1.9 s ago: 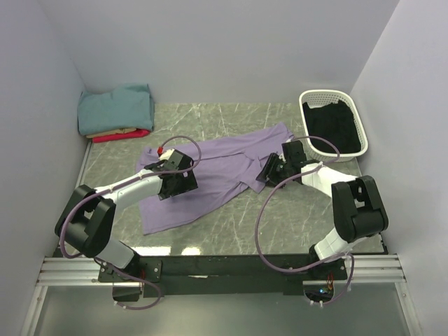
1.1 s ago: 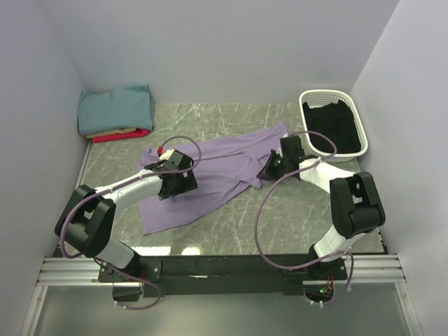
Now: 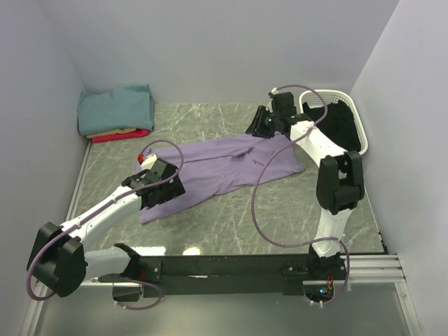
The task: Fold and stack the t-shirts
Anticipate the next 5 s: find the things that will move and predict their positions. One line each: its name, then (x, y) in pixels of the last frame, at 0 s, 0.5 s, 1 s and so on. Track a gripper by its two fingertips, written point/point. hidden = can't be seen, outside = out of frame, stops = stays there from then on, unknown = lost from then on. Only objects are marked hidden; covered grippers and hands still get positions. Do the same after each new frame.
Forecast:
robot's left gripper: (157, 201)/(180, 191) (142, 212)/(164, 199) (144, 205)/(168, 196) (136, 181)/(162, 179) (147, 181)/(171, 183) (156, 198)/(178, 186) (148, 218)/(167, 201) (147, 218)/(165, 201) (151, 216)/(167, 201) (159, 211)/(164, 207) (161, 212)/(167, 207)
robot's right gripper: (246, 133)/(252, 135) (249, 149)/(255, 150) (248, 151)/(254, 152) (247, 154)/(253, 156) (246, 154)/(252, 156) (246, 156)/(251, 158) (242, 159)/(248, 161) stops

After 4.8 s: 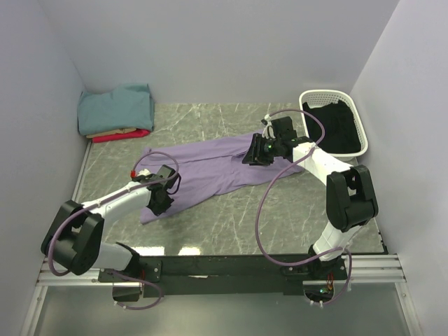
robot's left gripper: (163, 210)/(163, 210) (159, 214)/(171, 205) (165, 209)/(166, 209) (165, 197)/(167, 195) (154, 208)/(174, 197) (153, 221)/(175, 208) (154, 222)/(173, 208) (161, 214)/(162, 214) (161, 205)/(161, 205) (161, 191)/(162, 191) (148, 173)/(169, 165)
robot's right gripper: (243, 162)/(249, 163) (243, 162)/(249, 164) (245, 163)/(251, 164) (247, 163)/(253, 165) (246, 164)/(253, 165) (245, 164)/(251, 166) (245, 164)/(251, 166) (270, 160)/(276, 163) (266, 161)/(272, 164) (264, 162)/(271, 164) (260, 164)/(266, 166)

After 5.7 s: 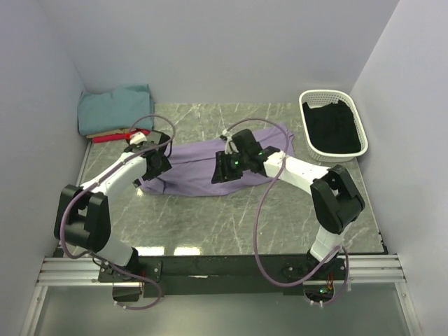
robot's left gripper: (139, 182)/(160, 171) (151, 204)/(168, 188) (152, 200)/(164, 188) (151, 194)/(162, 184) (153, 193)/(161, 186) (157, 189)/(158, 189) (151, 173)/(151, 173) (141, 188)/(144, 187) (135, 189)/(140, 188) (142, 188)/(154, 185) (148, 197)/(161, 193)
robot's right gripper: (213, 181)/(220, 180) (211, 183)/(218, 182) (212, 183)/(220, 181) (212, 183)/(220, 182) (213, 184)/(221, 182) (213, 184)/(221, 183) (213, 185)/(221, 183) (213, 186)/(222, 184) (214, 187)/(223, 185) (219, 184)/(228, 182) (220, 183)/(229, 181)

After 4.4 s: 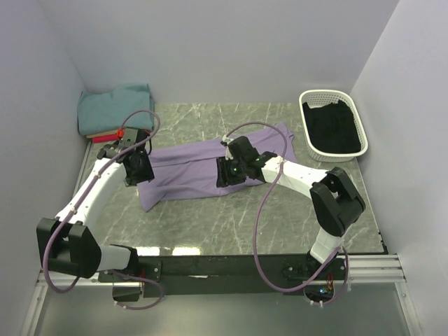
robot's left gripper: (137, 184)/(149, 180) (148, 197)/(160, 193) (152, 196)/(153, 195) (146, 186)/(146, 186) (130, 185)/(150, 184) (142, 180)/(166, 175) (160, 179)/(181, 174) (160, 176)/(181, 172) (157, 175)/(179, 171) (161, 175)/(183, 172) (156, 176)/(179, 173)
robot's right gripper: (218, 185)/(226, 183) (220, 183)/(228, 181) (221, 183)/(229, 181) (222, 183)/(230, 181) (225, 184)/(234, 182) (250, 168)/(259, 169) (257, 156)/(266, 158) (254, 150)/(263, 152) (255, 136)/(263, 139) (246, 143)/(255, 146) (240, 149)/(249, 152)

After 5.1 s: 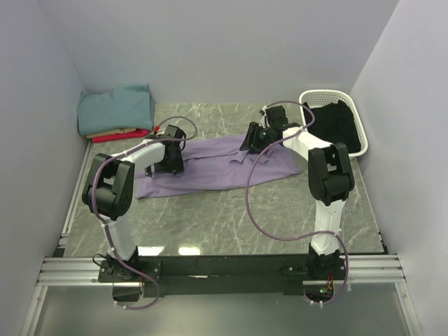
robot's left gripper: (152, 176)/(174, 173) (149, 169)/(172, 164) (151, 168)/(173, 163) (152, 169)/(175, 164) (153, 169)/(176, 165) (153, 169)/(175, 165) (153, 169)/(175, 165) (153, 169)/(175, 165) (155, 167)/(178, 163) (166, 161)/(188, 157) (167, 172)/(189, 170)
robot's right gripper: (241, 149)/(249, 152) (242, 152)/(247, 154) (228, 138)/(229, 138) (241, 146)/(249, 148) (242, 146)/(251, 149) (241, 149)/(250, 151) (243, 148)/(243, 149) (229, 135)/(234, 136) (241, 147)/(251, 148) (251, 154)/(261, 156) (256, 152)/(266, 156)

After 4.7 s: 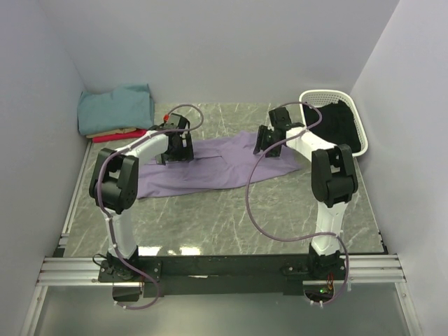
purple t-shirt: (216, 165) (220, 175) (224, 185) (228, 194) (228, 194) (228, 194) (228, 194) (228, 194) (228, 193) (226, 185) (221, 175)
robot's left gripper: (166, 164)/(188, 161) (170, 176)/(192, 174) (190, 198)/(212, 201) (202, 226)/(225, 231) (196, 146)/(220, 144) (219, 137)/(234, 137) (224, 134)/(235, 134) (225, 139)/(236, 140) (237, 140)/(245, 142) (238, 140)/(238, 140) (205, 122)/(205, 122)
robot's right gripper: (255, 153)/(265, 156) (256, 151)/(266, 154) (245, 137)/(257, 141) (235, 128)/(247, 133) (267, 104)/(282, 110) (269, 147)/(284, 155) (269, 151)/(284, 159) (270, 157)/(284, 166) (268, 152)/(279, 160) (266, 145)/(270, 148) (254, 119)/(259, 123)

